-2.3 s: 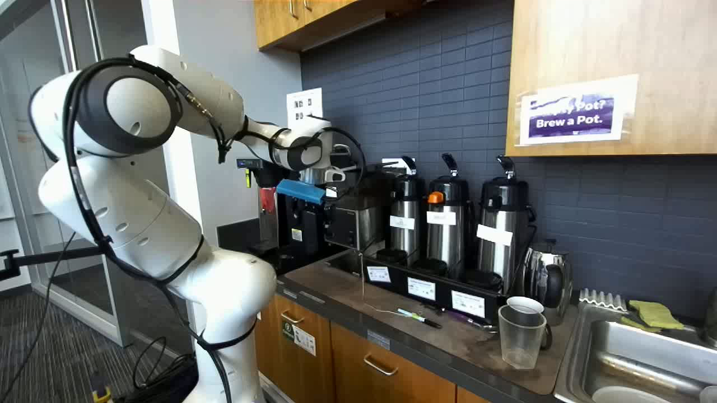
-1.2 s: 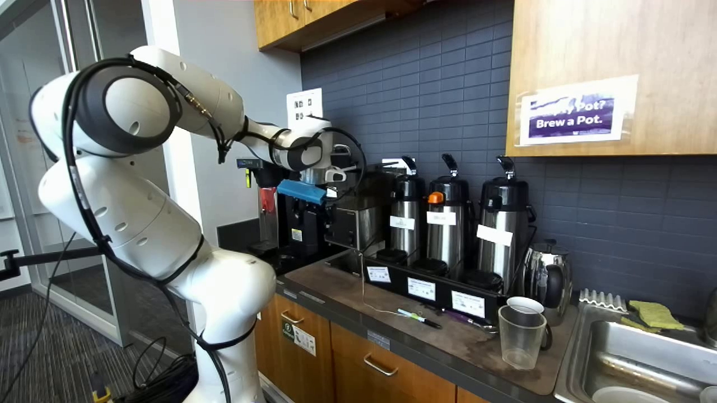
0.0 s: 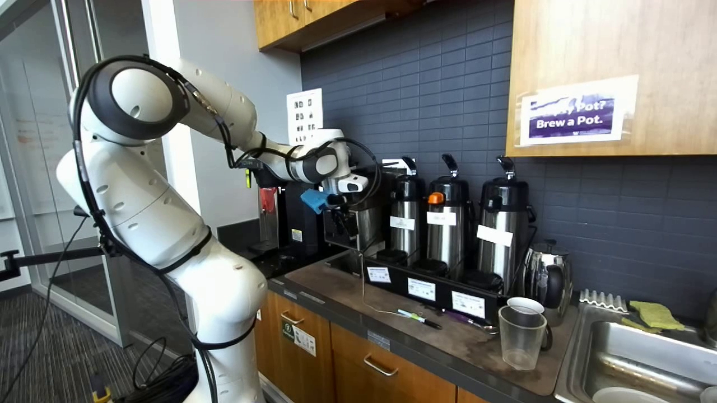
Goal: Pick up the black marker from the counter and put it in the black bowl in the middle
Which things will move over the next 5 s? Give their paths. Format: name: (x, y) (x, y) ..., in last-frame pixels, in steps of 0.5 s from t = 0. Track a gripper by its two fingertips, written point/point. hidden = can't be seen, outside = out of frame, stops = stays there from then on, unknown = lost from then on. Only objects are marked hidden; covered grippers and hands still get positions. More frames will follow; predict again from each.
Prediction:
gripper: (352, 245)/(341, 235) (359, 254)/(354, 242) (371, 256)/(372, 243) (382, 265)/(386, 251) (388, 276)/(396, 261) (396, 288)/(406, 273) (399, 298)/(411, 284) (400, 306)/(413, 292) (404, 313)/(418, 299) (408, 320)/(421, 306) (409, 322)/(422, 309)

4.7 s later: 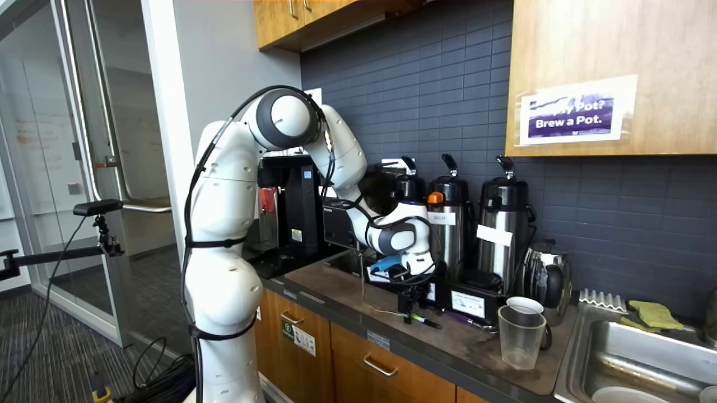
black marker with string: (419, 318) (419, 318) (419, 318) (419, 316) (416, 313) (405, 301) (394, 289) (379, 275) (373, 268) (382, 258) (397, 244)
gripper: (409, 321)/(422, 308) (409, 322)/(423, 309) (411, 322)/(422, 311) (417, 318)/(419, 316) (414, 315)/(416, 313) (406, 303)/(408, 301) (393, 292)/(394, 290) (379, 277)/(379, 275) (377, 269)/(375, 267) (386, 261)/(384, 260) (402, 244)/(399, 244)

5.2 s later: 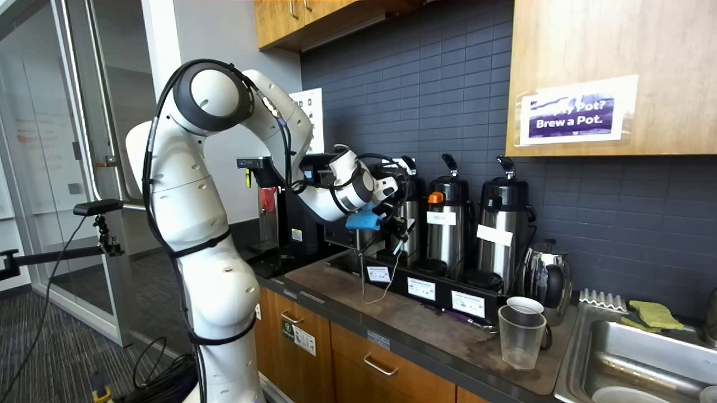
black marker with string: (403, 238) (408, 238) (416, 235) (421, 231) (422, 234) (425, 244) (429, 250) (430, 250) (440, 256) (450, 265) (451, 268)
gripper: (405, 240)/(402, 240) (410, 240)/(407, 240) (421, 234)/(418, 234) (422, 230)/(420, 230) (422, 232)/(420, 231) (426, 243)/(423, 243) (430, 250)/(428, 249) (431, 251)/(429, 250) (434, 252)/(426, 250) (437, 251)/(420, 247) (427, 242)/(409, 238)

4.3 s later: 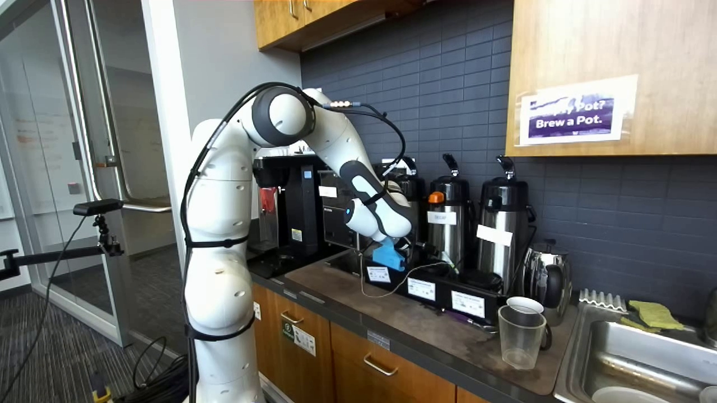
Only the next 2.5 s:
gripper: (436, 252)/(423, 249) (435, 245)/(417, 241) (414, 245)/(395, 240) (388, 287)/(369, 277) (356, 301)/(339, 288) (346, 308)/(332, 293)

